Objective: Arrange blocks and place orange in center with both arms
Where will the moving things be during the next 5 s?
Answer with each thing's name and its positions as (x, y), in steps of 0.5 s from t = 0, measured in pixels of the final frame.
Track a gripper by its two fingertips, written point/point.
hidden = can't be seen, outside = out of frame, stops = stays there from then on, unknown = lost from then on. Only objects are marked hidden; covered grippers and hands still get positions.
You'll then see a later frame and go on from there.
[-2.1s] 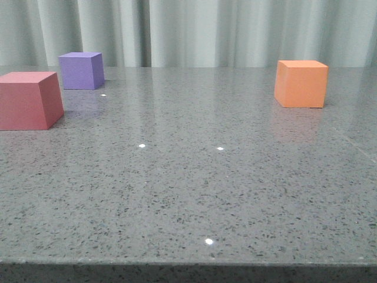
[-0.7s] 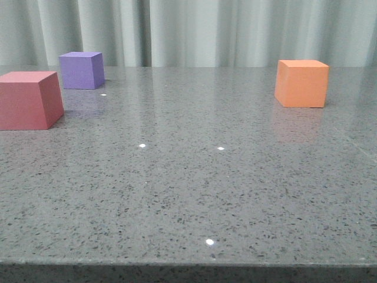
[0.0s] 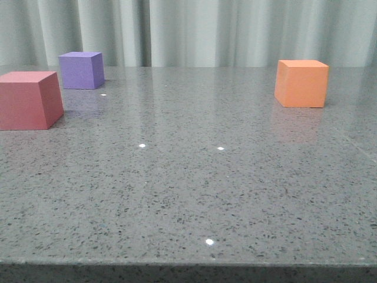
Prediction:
orange block: (302, 83) (302, 83) (302, 83) (297, 78) (287, 64) (194, 50) (162, 68) (163, 82) stops
robot's right gripper: outside outside (297, 33)/(338, 40) (285, 71)/(320, 76) (265, 49)/(295, 54) (177, 34)/(208, 40) (148, 66)/(178, 71) (144, 66)/(183, 72) (151, 26)/(192, 30) outside outside

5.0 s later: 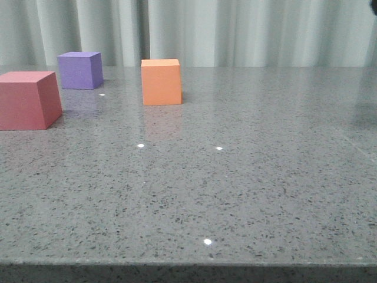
robot's left gripper: outside outside outside outside outside outside outside outside outside outside (144, 10)/(183, 4)

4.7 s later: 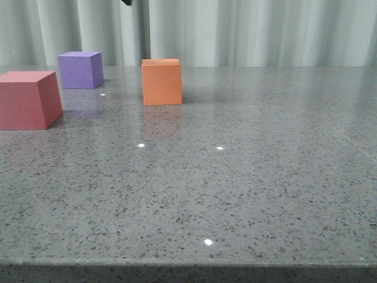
orange block: (163, 82) (163, 82) (163, 82) (160, 82) (155, 56) (117, 15) (58, 19) (51, 43) (57, 74) (59, 81) (59, 81)
robot's left gripper: outside (145, 14)/(184, 8) (146, 49)/(183, 43) (145, 68)/(181, 65) (150, 64)/(176, 62) outside (48, 10)/(75, 8) (39, 32)/(66, 29) (51, 72)/(76, 70) (48, 75)/(83, 73) outside

